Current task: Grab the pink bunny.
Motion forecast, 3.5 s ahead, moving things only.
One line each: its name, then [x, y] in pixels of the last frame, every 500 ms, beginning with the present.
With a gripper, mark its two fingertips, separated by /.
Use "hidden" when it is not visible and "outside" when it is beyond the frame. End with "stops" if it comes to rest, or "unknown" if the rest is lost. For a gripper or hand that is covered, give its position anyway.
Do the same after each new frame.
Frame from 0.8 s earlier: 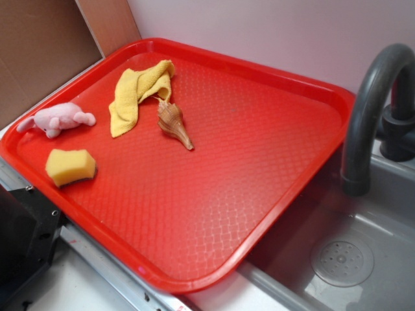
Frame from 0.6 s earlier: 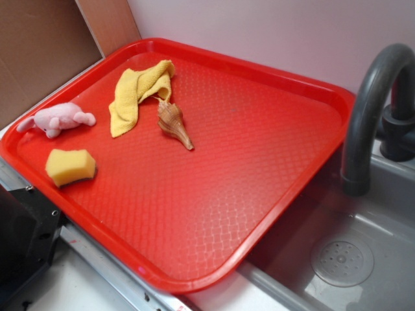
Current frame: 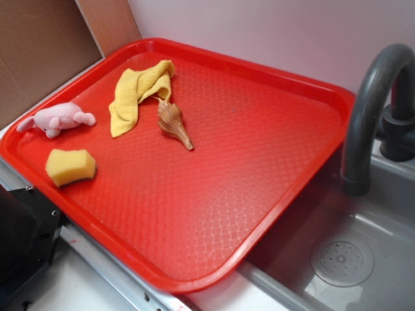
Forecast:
pink plush bunny: [58, 119] [58, 119] [58, 119] [56, 119] [54, 119] [50, 89] [46, 59] [43, 35]
black robot gripper: outside outside [37, 121]/[38, 93] [45, 130]/[44, 100] [57, 145]/[56, 113] [60, 113]/[49, 84] [64, 81]/[43, 54] [66, 55]/[38, 31]

